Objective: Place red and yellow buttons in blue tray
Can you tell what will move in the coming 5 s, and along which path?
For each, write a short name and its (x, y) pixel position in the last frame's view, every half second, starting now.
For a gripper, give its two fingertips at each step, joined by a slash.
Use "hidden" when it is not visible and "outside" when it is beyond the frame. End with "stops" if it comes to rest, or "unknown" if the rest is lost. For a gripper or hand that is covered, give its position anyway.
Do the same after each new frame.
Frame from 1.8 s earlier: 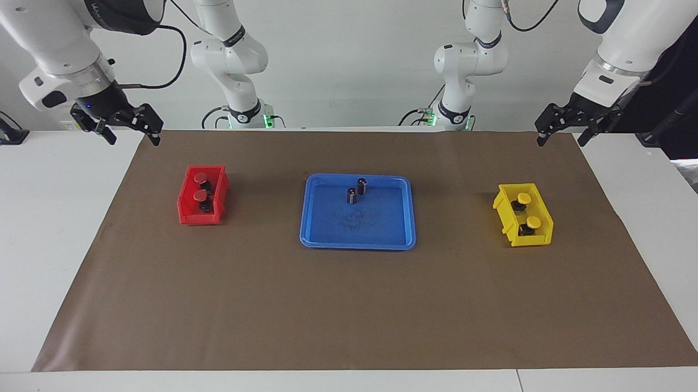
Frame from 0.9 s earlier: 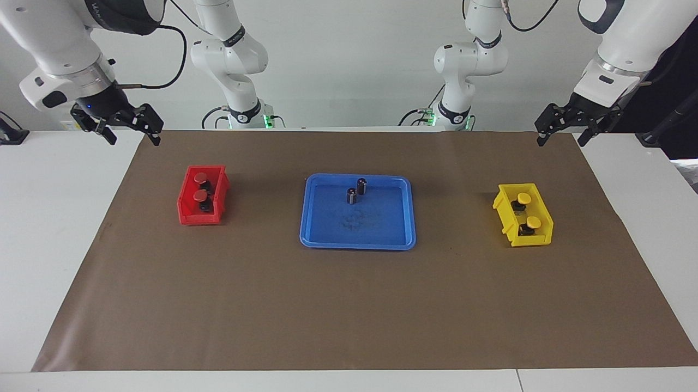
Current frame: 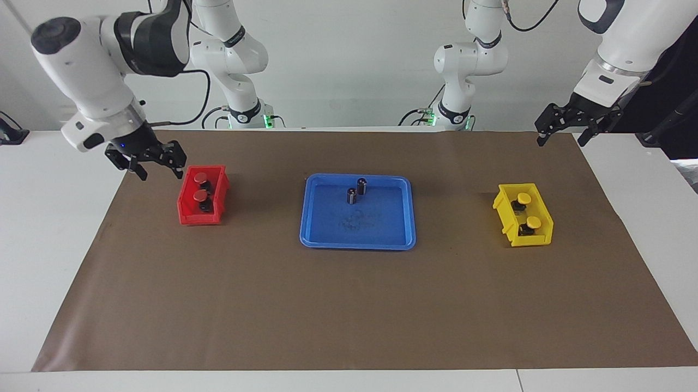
red button: (203, 200) (203, 200) (203, 200) (203, 200) (203, 200) (194, 195) (208, 195) (289, 209) (335, 219) (346, 220) (347, 219)
robot's left gripper: (543, 143)/(581, 143) (537, 137)/(575, 137) (524, 96)/(564, 96) (508, 89)/(547, 88) (504, 135)/(539, 133) (515, 175)/(548, 172) (524, 203)/(552, 200) (532, 222)/(553, 218) (529, 224)/(549, 221) (525, 225)/(544, 222) (527, 226)/(539, 224)
robot's right gripper: (144, 176)/(178, 174) (177, 198)/(203, 197) (187, 199)/(211, 198) (191, 200)/(212, 199) (193, 200)/(207, 199) (187, 194)/(200, 193) (179, 190)/(195, 189) (284, 208)/(300, 208) (337, 221)/(351, 222) stops

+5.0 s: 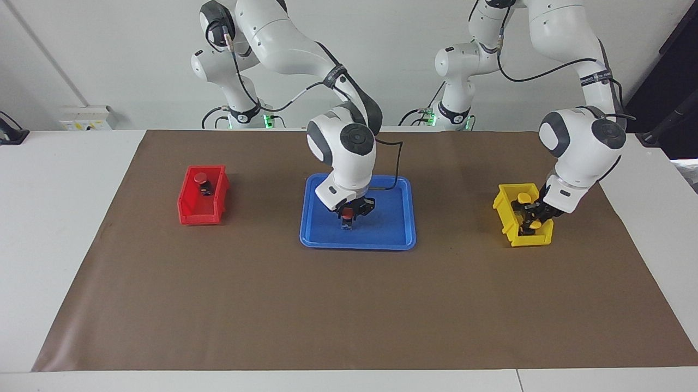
red button: (203, 184) (203, 184) hidden (203, 184) (203, 184) (203, 184) (203, 184) (203, 184) (203, 183) (218, 181) (282, 204)
yellow button: (530, 226) (554, 215) (461, 217) (403, 219) (379, 219) (373, 218) stops
robot's left gripper: (527, 226)/(540, 224) (558, 206)/(572, 203) (453, 212)/(467, 208) (396, 220)/(409, 216) (369, 217)/(381, 215) (368, 217)/(380, 214) (363, 217)/(381, 214) (402, 211)/(433, 204) (491, 187)/(527, 185) (533, 161)/(570, 161) (537, 152)/(575, 153)
robot's right gripper: (340, 217)/(353, 218) (337, 218)/(358, 220) (246, 213)/(274, 214) (189, 182)/(215, 181) (187, 177)/(212, 175) (188, 180)/(212, 177) (191, 180)/(212, 177) (195, 180)/(214, 178) (199, 180)/(211, 178) (209, 174)/(223, 172) (285, 202)/(299, 201)

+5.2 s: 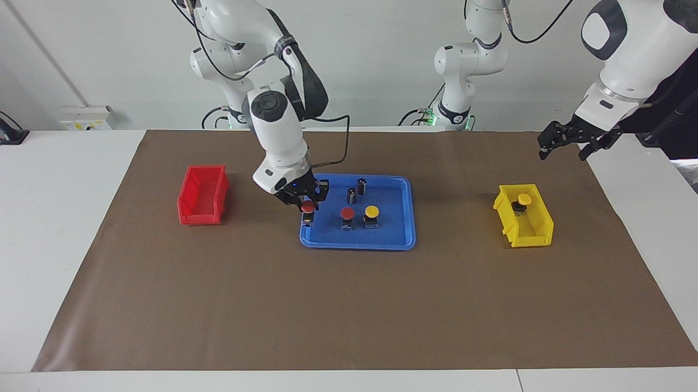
red button: (308, 215) (322, 218) stops
yellow button: (521, 203) (521, 203) (521, 203) (521, 203) (521, 203) (538, 192) (478, 193) (419, 213) (402, 217) (400, 218) (397, 219)
robot's left gripper: (547, 160)/(584, 160) (539, 186)/(569, 186) (524, 199)/(544, 198) (517, 202)/(535, 201) (516, 203)/(530, 202) (537, 195)/(550, 194) (472, 189)/(486, 187) (412, 212)/(426, 210) (396, 215)/(409, 214) (389, 220)/(402, 219) (393, 212)/(422, 208)
robot's right gripper: (307, 211)/(320, 210) (317, 213)/(330, 212) (315, 214)/(330, 213) (288, 211)/(320, 209) (191, 185)/(228, 190) (145, 155)/(185, 160) (118, 144)/(158, 147) (122, 143)/(161, 146) stops

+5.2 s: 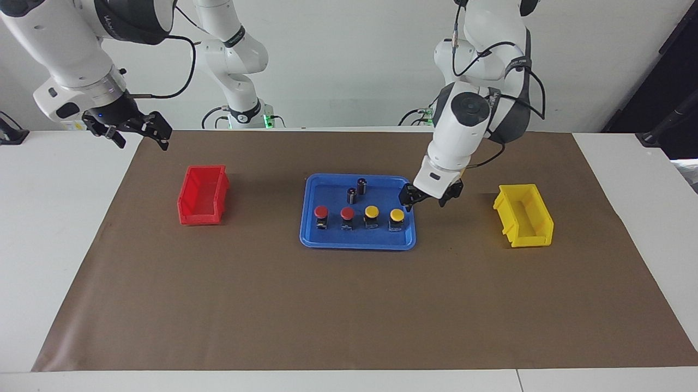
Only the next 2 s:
robot's left gripper: (411, 210)/(442, 205) (468, 197)/(501, 194) (512, 165)/(547, 164) (518, 152)/(554, 151) (530, 145)/(566, 145)

